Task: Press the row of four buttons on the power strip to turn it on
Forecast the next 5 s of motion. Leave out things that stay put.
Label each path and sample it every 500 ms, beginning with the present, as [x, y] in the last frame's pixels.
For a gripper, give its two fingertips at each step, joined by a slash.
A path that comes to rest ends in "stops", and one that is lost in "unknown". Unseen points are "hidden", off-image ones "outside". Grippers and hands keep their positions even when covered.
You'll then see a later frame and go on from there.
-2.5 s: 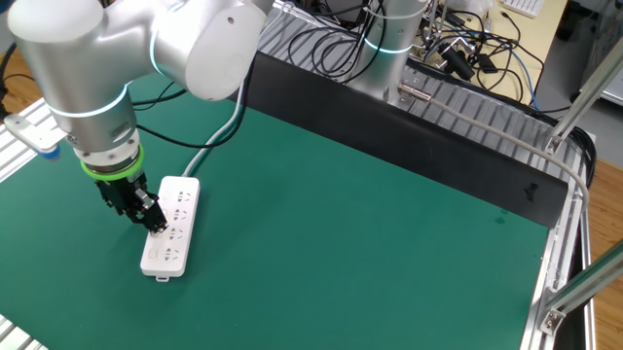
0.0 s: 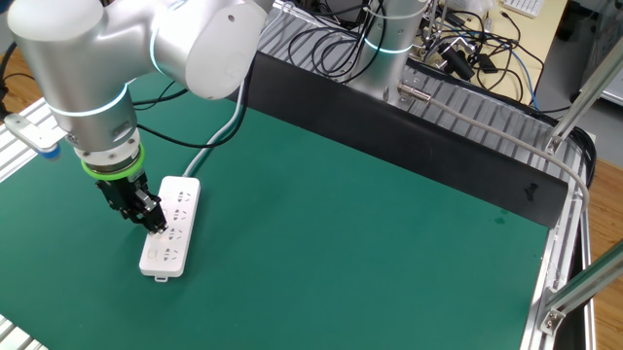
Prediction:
gripper: [155, 233]/[127, 214] [165, 239]/[141, 221] [165, 240]/[135, 218] [160, 237]/[130, 215] [156, 234]/[124, 213] [152, 233]/[121, 213] [157, 231]/[125, 211] [155, 232]/[122, 213] [154, 234]/[120, 216] stops

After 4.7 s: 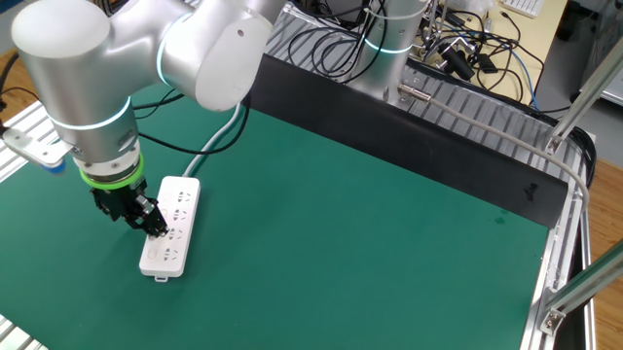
gripper: [153, 236]/[119, 218] [153, 234]/[117, 217] [152, 234]/[115, 219] [152, 233]/[115, 220] [154, 232]/[115, 220] [154, 232]/[119, 221] [154, 232]/[125, 223] [153, 231]/[124, 222] [152, 229]/[123, 219] [148, 239]/[119, 229] [149, 248]/[120, 237]

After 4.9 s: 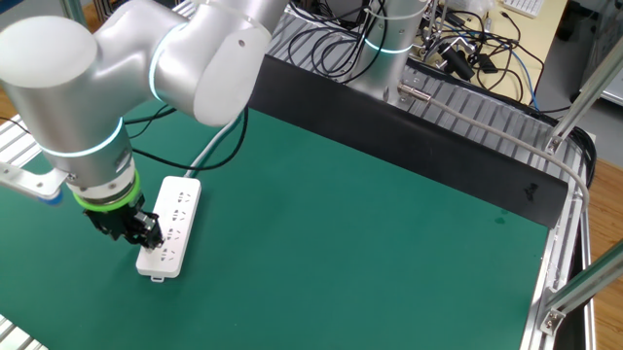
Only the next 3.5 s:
gripper: [148, 251]/[119, 240] [148, 251]/[119, 241] [147, 252]/[118, 242] [144, 244]/[115, 232] [144, 223]/[116, 211] [162, 195]/[137, 181] [165, 192]/[142, 177] [166, 191]/[145, 175]

